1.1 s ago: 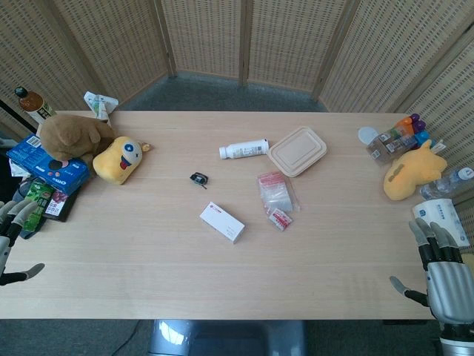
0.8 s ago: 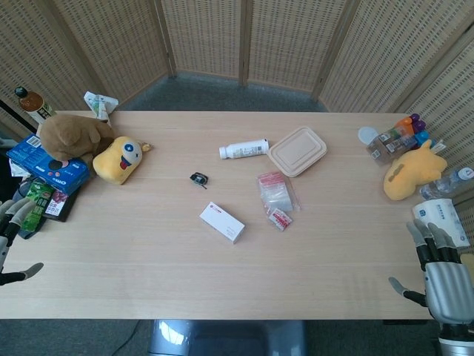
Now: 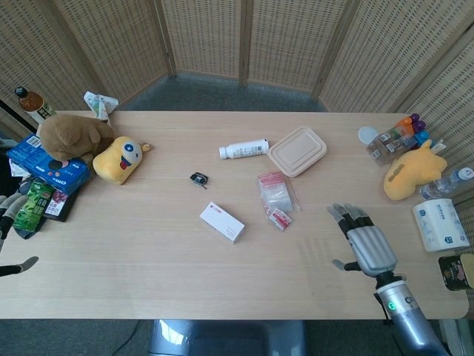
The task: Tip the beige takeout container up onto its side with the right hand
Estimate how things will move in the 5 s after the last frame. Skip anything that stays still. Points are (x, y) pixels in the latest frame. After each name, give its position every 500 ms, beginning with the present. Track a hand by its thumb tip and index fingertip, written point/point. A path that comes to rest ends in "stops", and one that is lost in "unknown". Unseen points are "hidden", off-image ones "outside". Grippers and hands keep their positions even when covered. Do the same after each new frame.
beige takeout container: (297, 151) (297, 151) (297, 151) (297, 151) (298, 152) (298, 152) (298, 154) (298, 162) (303, 167) stops
right robot hand: (333, 261)/(328, 208) (322, 220)/(316, 174) (317, 194)/(310, 149) (311, 195)/(300, 155) (320, 203)/(308, 162) (333, 207)/(320, 166) (313, 198)/(302, 158) (315, 217)/(300, 176) (327, 229)/(306, 188) (310, 200)/(286, 159) (298, 182)/(281, 145)

